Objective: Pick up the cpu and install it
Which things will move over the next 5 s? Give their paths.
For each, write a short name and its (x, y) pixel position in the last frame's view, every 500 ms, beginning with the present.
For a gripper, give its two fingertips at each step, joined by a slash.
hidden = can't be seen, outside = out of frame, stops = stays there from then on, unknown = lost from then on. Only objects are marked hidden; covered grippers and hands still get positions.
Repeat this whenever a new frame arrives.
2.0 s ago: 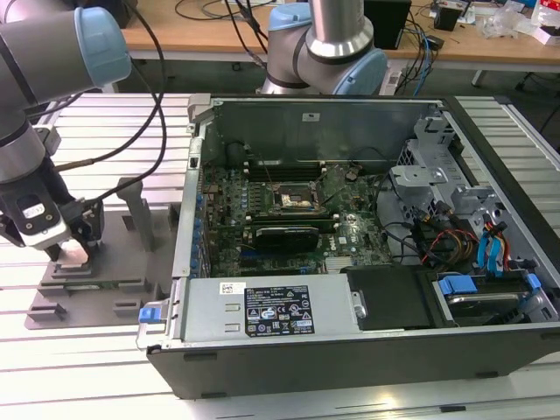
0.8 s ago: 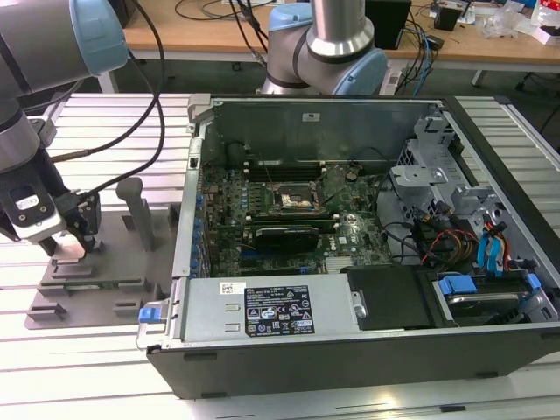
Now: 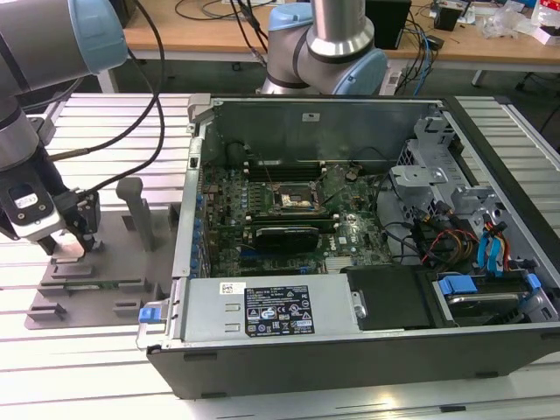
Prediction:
silver square CPU: (67, 249) (67, 249) (67, 249) (67, 248) (67, 248) (66, 247) (65, 245) (64, 243) (63, 241) stops

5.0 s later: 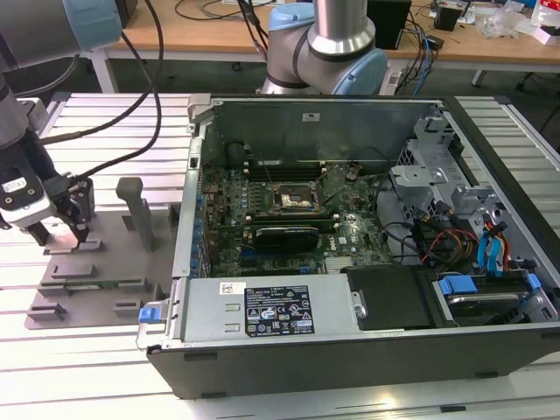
silver square CPU: (61, 239) (60, 237) (58, 236) (56, 232) (52, 222) (46, 215) (41, 208) (37, 202) (34, 196) (30, 190) (24, 182)
gripper: (95, 246)/(64, 250) (94, 245)/(63, 248) (94, 244)/(62, 247) (93, 242)/(61, 245) (89, 234)/(57, 238) (85, 225)/(51, 229) (81, 220)/(47, 223) (79, 215)/(44, 219) (75, 209)/(40, 213) (72, 205)/(36, 208) (68, 198)/(31, 201)

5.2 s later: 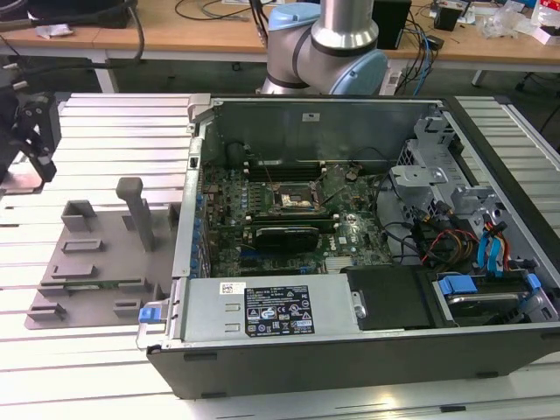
silver square CPU: (22, 178) (19, 172) (15, 166) (11, 161) (13, 157) (15, 154) (16, 150) (18, 147) (26, 145) (40, 145) (58, 146)
gripper: (66, 195)/(29, 198) (63, 189)/(25, 193) (60, 185)/(22, 188) (58, 181)/(19, 185) (55, 177)/(16, 180) (51, 170)/(11, 173) (50, 169)/(10, 172) (57, 168)/(17, 171) (74, 168)/(34, 171) (86, 167)/(46, 171) (101, 167)/(62, 170)

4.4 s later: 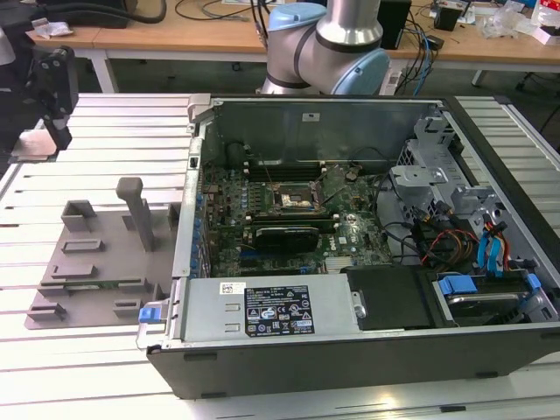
silver square CPU: (37, 145) (55, 146) (71, 146) (86, 146) (100, 146) (113, 147) (126, 147) (139, 148) (150, 148) (160, 148) (174, 148)
gripper: (83, 167)/(43, 171) (99, 167)/(59, 170) (112, 167)/(73, 170) (125, 167)/(85, 170) (136, 167)/(97, 170) (151, 167)/(112, 170) (163, 167)/(124, 170) (173, 167)/(135, 170) (182, 167)/(144, 170) (193, 167)/(155, 170) (210, 166)/(172, 170)

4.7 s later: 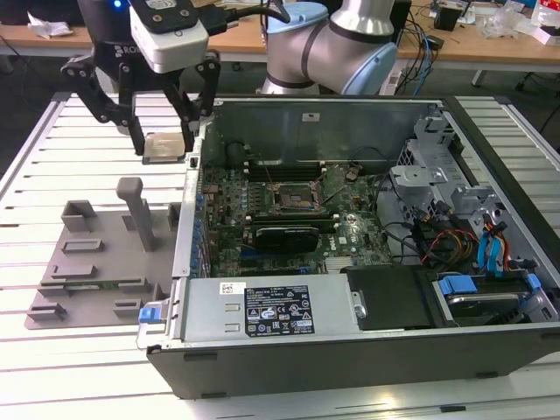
silver square CPU: (165, 148) (181, 148) (197, 148) (213, 149) (229, 149) (239, 149) (248, 149) (256, 149) (257, 143) (264, 143) (273, 143)
gripper: (196, 167)/(158, 170) (220, 166)/(183, 170) (234, 166)/(196, 169) (243, 166)/(206, 169) (255, 166)/(218, 169) (263, 165)/(226, 169) (272, 165)/(235, 168) (276, 165)/(240, 168) (276, 158)/(241, 161) (283, 158)/(249, 161) (292, 156)/(259, 159)

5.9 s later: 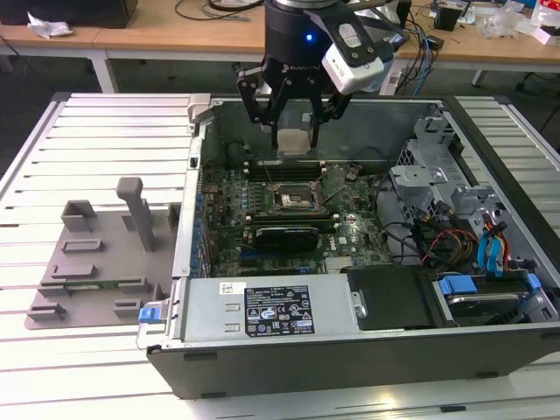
silver square CPU: (293, 143) (299, 143) (305, 143) (310, 143) (315, 143) (320, 143) (321, 142) (316, 148) (312, 155) stops
gripper: (307, 155)/(275, 157) (313, 154)/(281, 157) (318, 154)/(287, 157) (325, 154)/(294, 157) (329, 154)/(298, 157) (333, 153)/(302, 156) (333, 152)/(303, 154) (328, 156)/(299, 158) (324, 163)/(296, 165) stops

